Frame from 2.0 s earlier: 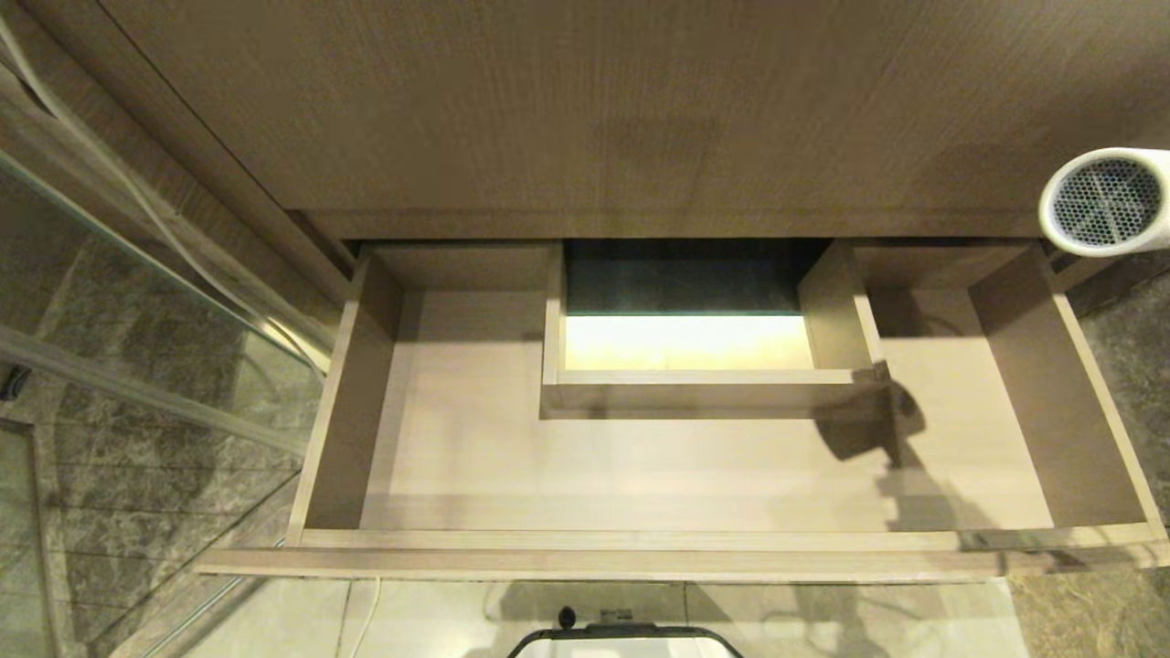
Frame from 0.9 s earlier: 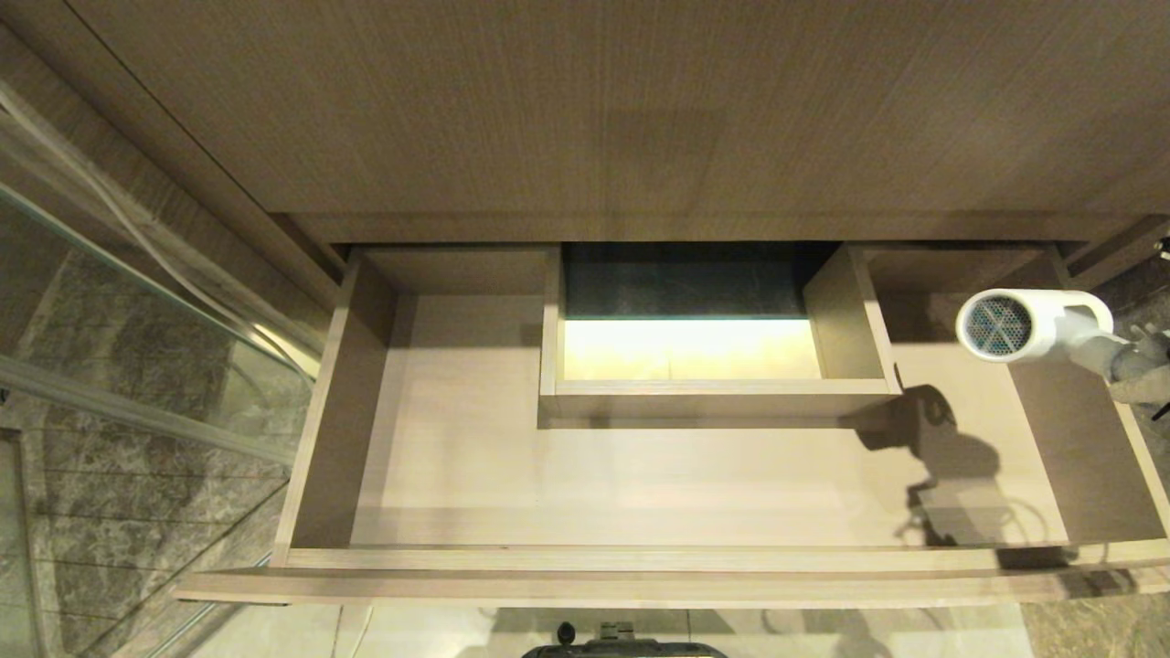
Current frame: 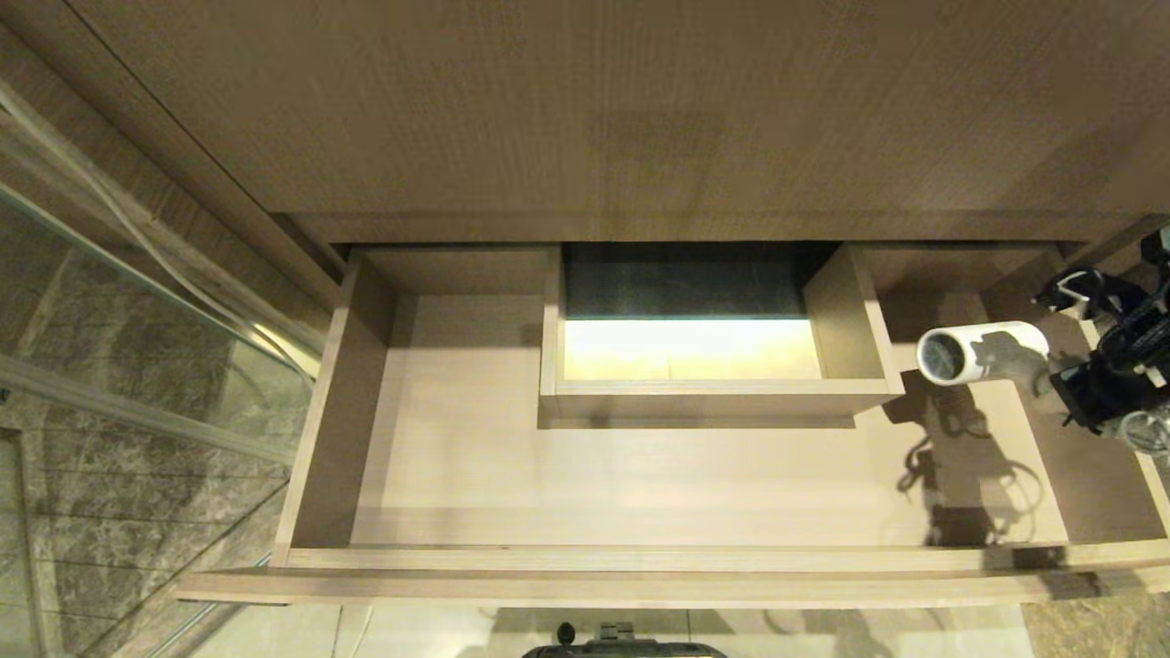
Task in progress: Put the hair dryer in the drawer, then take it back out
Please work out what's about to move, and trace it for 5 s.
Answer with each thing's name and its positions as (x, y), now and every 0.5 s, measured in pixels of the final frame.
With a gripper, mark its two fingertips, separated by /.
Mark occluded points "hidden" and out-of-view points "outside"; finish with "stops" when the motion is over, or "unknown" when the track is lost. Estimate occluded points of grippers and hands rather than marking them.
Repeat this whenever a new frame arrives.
white hair dryer: (1018, 373) (986, 376) (967, 389) (955, 394) (952, 395) (952, 393) (952, 391) (952, 391) (952, 390) (951, 384) (940, 353)
wooden drawer: (691, 428) (691, 428) (691, 428) (691, 428) (691, 428) (691, 428) (691, 428) (691, 428) (691, 427) (691, 423) (694, 390)
robot's right gripper: (1039, 406)/(1083, 391) (980, 388)/(1017, 374) (947, 392)/(982, 378) (937, 392)/(993, 368) (990, 375)/(1045, 345) (1140, 417)/(1143, 416) outside outside outside (1153, 623)/(1156, 622) (1126, 545)/(1128, 544)

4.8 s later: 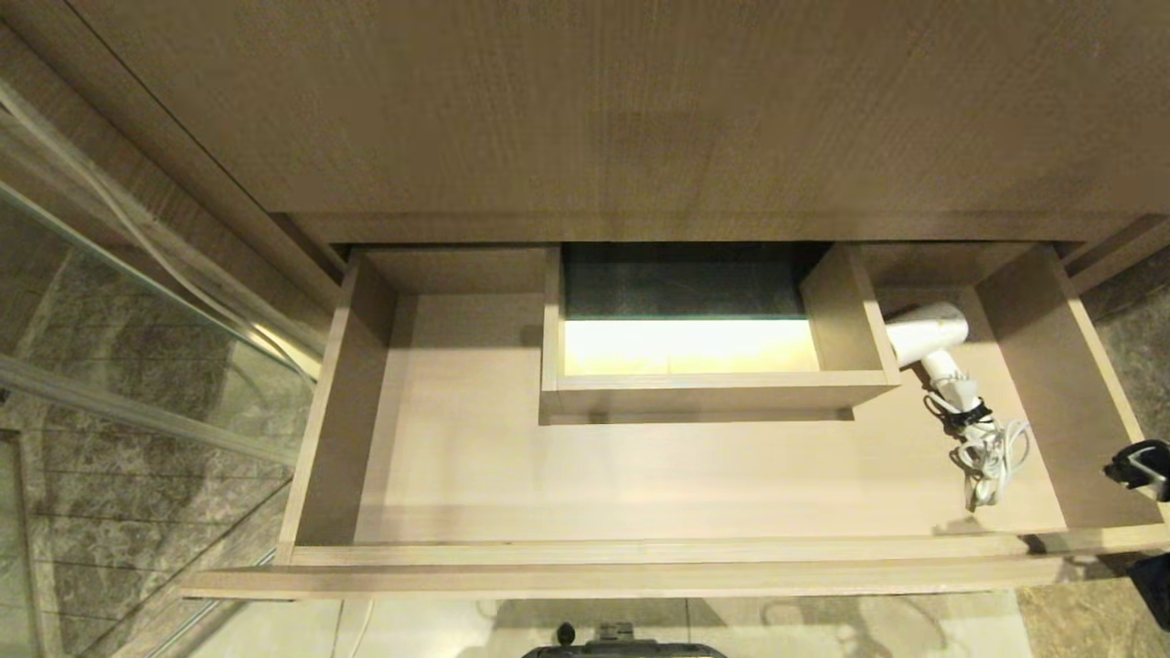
white hair dryer: (951, 380) (929, 325) hidden hidden hidden hidden hidden hidden hidden hidden hidden
wooden drawer: (691, 420) (698, 346) (704, 278) (704, 273) stops
robot's right gripper: (1143, 587)/(1145, 586) (1086, 425)/(1089, 424) (1062, 345)/(1064, 344) (1110, 395)/(1112, 394) outside outside outside (1145, 294)/(1146, 290) (991, 347)/(991, 312) (884, 355)/(888, 273) (826, 351)/(841, 263)

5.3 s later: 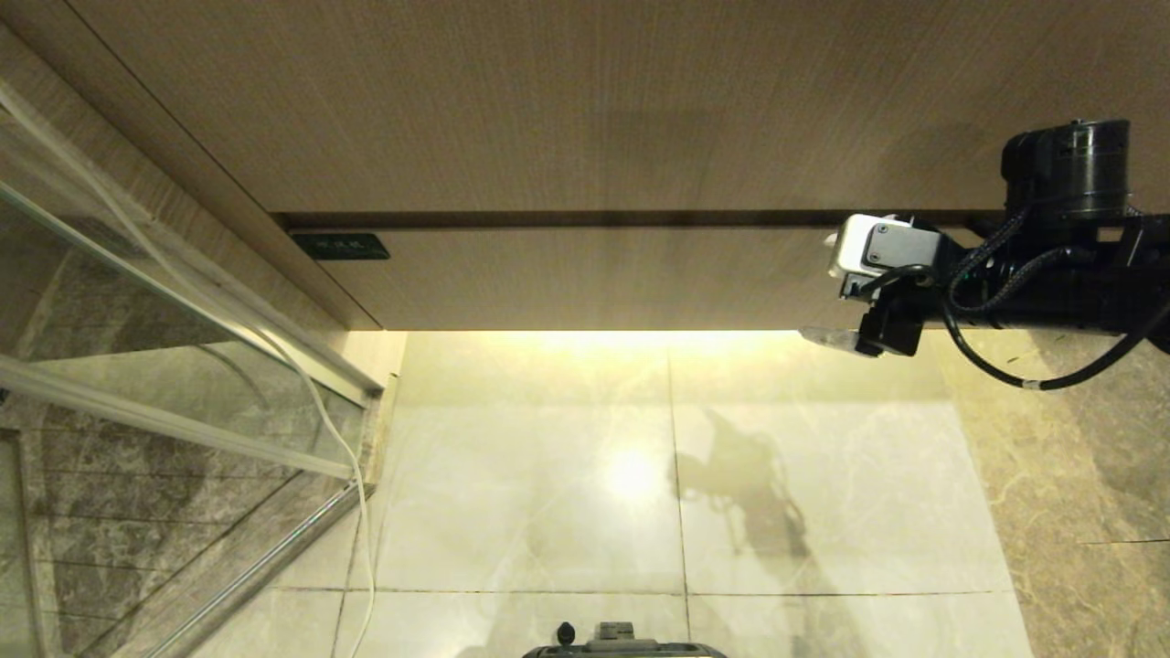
white hair dryer: hidden hidden hidden hidden hidden hidden hidden hidden (903, 243) (917, 284) (929, 324)
wooden drawer: (704, 265) (704, 265) (704, 265) (704, 265) (704, 265) (704, 265) (704, 270) (701, 296) (700, 316) (699, 335) (697, 359)
robot's right gripper: (799, 330)/(822, 241) (780, 315)/(809, 227) (767, 307)/(800, 222) (756, 304)/(788, 221) (745, 293)/(779, 211) (737, 299)/(769, 219) (742, 333)/(767, 256) (771, 384)/(789, 306) (798, 407)/(814, 323) (903, 465)/(913, 367) (1104, 505)/(1133, 379)

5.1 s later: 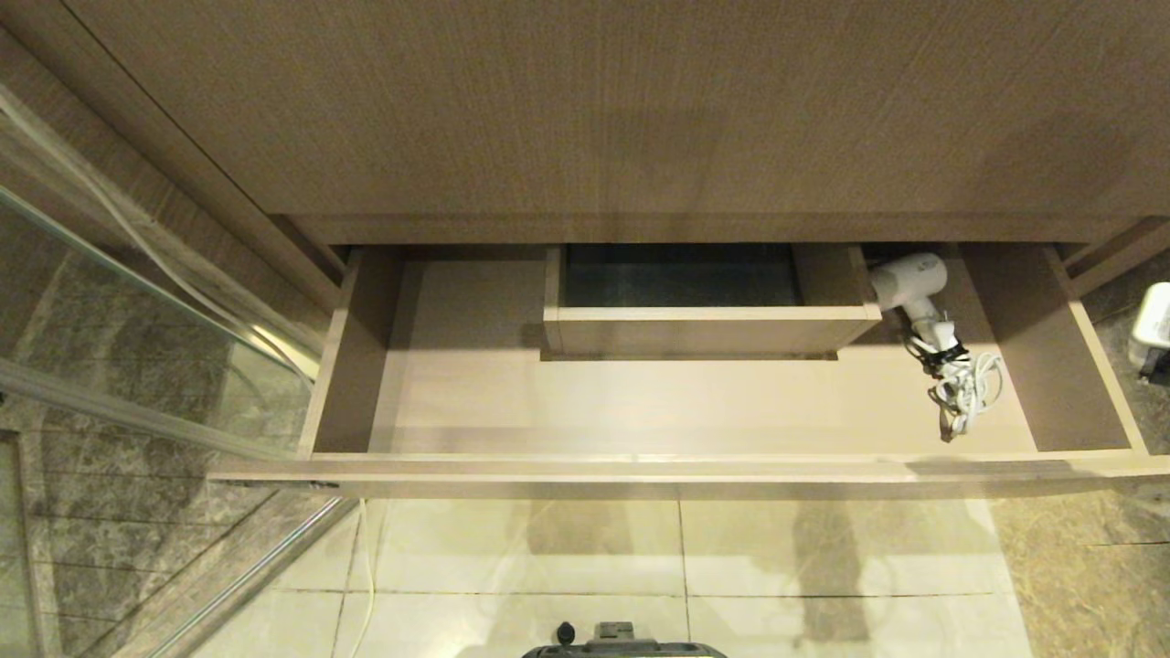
white hair dryer: (931, 329) (940, 355) (949, 381) (952, 391) (952, 391) (952, 391) (952, 393) (953, 398) (961, 392) (986, 372) (1045, 329)
wooden drawer: (697, 362) (694, 390) (692, 418) (691, 430) stops
robot's right gripper: (1128, 498)/(1168, 374) (1168, 466)/outside (1039, 413)/(1135, 364) (968, 401)/(1050, 368) (927, 409)/(999, 382) (907, 413)/(975, 387) (903, 416)/(968, 393) (920, 412)/(952, 401) (935, 405)/(966, 394) (969, 384)/(1000, 372) (1016, 368)/(1052, 354)

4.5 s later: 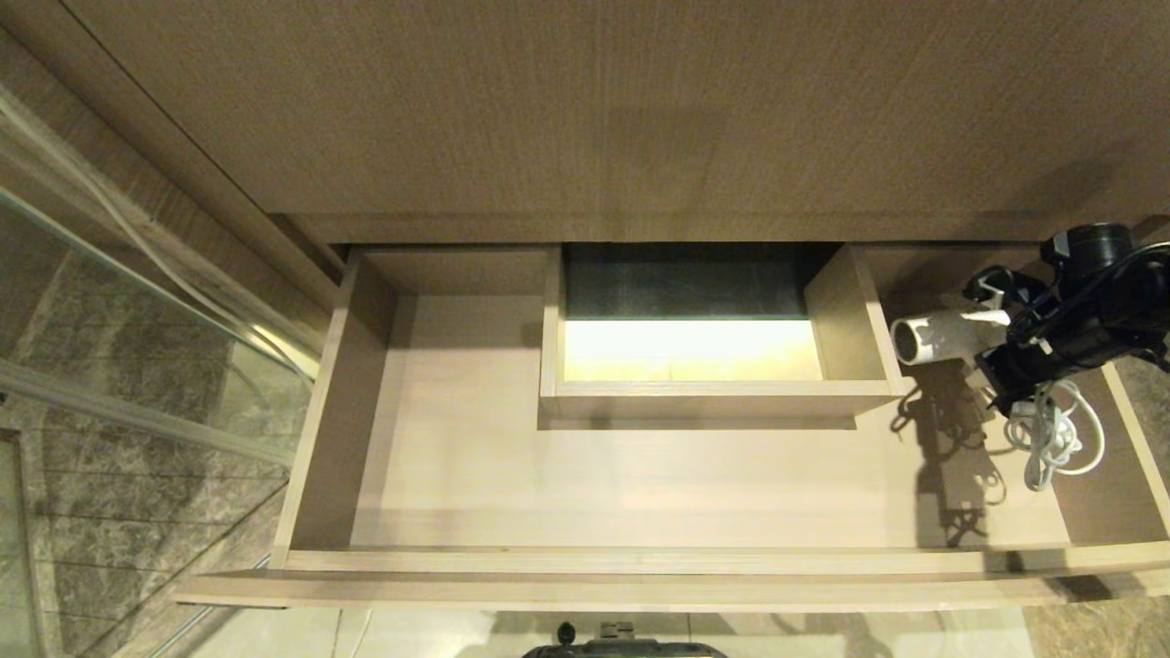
white hair dryer: (987, 371) (1049, 326) (1111, 280) (1163, 258) hidden hidden hidden hidden hidden hidden hidden
wooden drawer: (691, 430) (691, 430) (691, 430) (691, 430) (691, 430) (693, 441) (696, 457) (698, 472) (698, 482) (698, 488) (697, 493)
robot's right gripper: (971, 382)/(1003, 371) (1020, 367)/(1057, 352) (1119, 329)/(1165, 309) outside outside outside stops

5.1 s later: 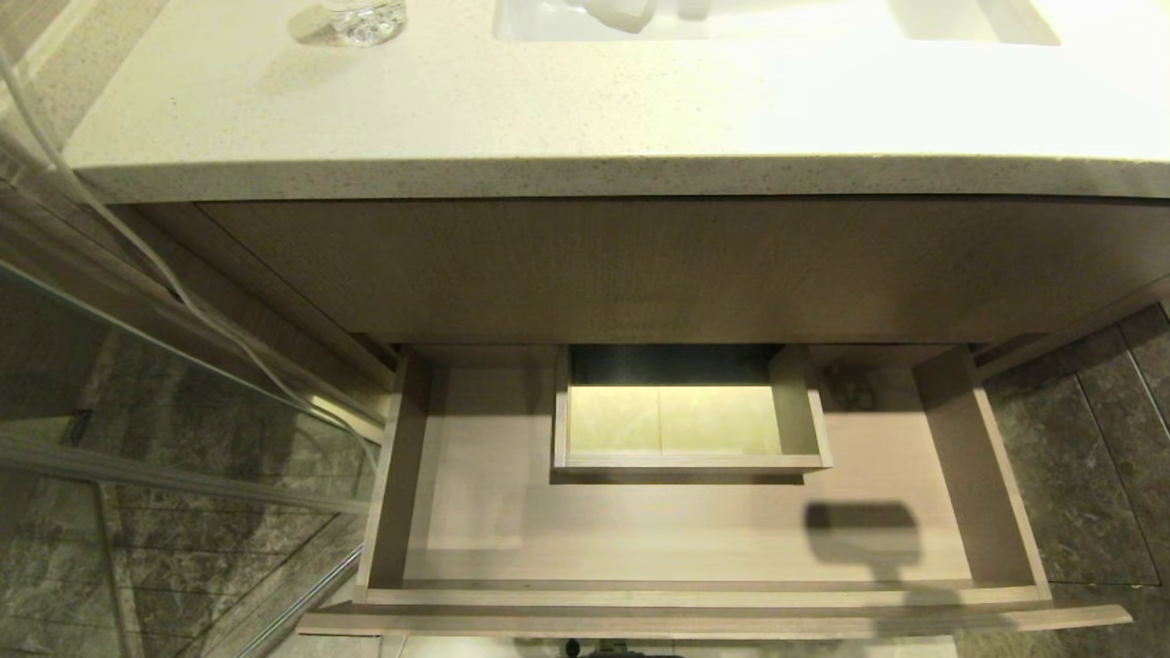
wooden drawer: (697, 493) (697, 530) (697, 563) stops

